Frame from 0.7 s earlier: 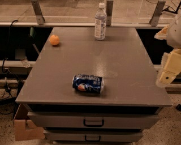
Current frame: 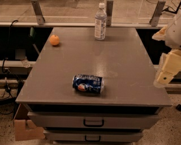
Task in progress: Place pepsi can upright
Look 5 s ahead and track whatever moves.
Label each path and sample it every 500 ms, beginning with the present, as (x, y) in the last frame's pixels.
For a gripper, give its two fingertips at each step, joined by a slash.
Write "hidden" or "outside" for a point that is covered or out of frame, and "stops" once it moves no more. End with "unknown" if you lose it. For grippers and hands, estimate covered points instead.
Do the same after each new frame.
blue pepsi can: (88, 84) (88, 84) (88, 84) (88, 84) (88, 86) (91, 81) (97, 72) (103, 64) (104, 61) (102, 62) (104, 66)
robot gripper: (159, 86)/(156, 82) (126, 92)/(124, 86) (97, 100)/(98, 89) (76, 105)/(78, 90) (70, 97)/(72, 86) (72, 88)/(74, 79) (78, 75)/(81, 66) (85, 63)/(89, 52) (91, 57)/(93, 46) (95, 56)/(96, 46) (99, 60)/(100, 50)

